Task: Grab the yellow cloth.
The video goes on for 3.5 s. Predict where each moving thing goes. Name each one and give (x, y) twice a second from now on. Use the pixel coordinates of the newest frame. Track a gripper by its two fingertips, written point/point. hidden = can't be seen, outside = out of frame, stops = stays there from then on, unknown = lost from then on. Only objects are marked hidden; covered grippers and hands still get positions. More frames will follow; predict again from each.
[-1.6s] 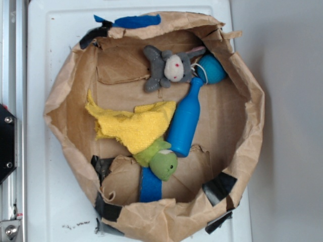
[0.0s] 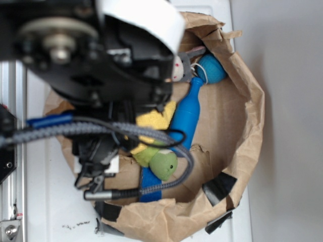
yellow cloth: (132, 124) (132, 124) (132, 124) (133, 124) (135, 124) (131, 121) (125, 115) (117, 107)
green plush turtle: (155, 156) (155, 156) (155, 156) (158, 157) (164, 158) stops
gray plush bunny: (170, 68) (170, 68) (170, 68) (169, 68) (168, 68) (170, 63) (172, 59) hidden
robot's right gripper: (99, 103)/(91, 174) (101, 102)/(92, 172) (121, 99)/(111, 150) (132, 106)/(122, 151) (130, 126)/(125, 153) (126, 135)/(123, 148) (125, 125)/(122, 139) (121, 114)/(120, 131)

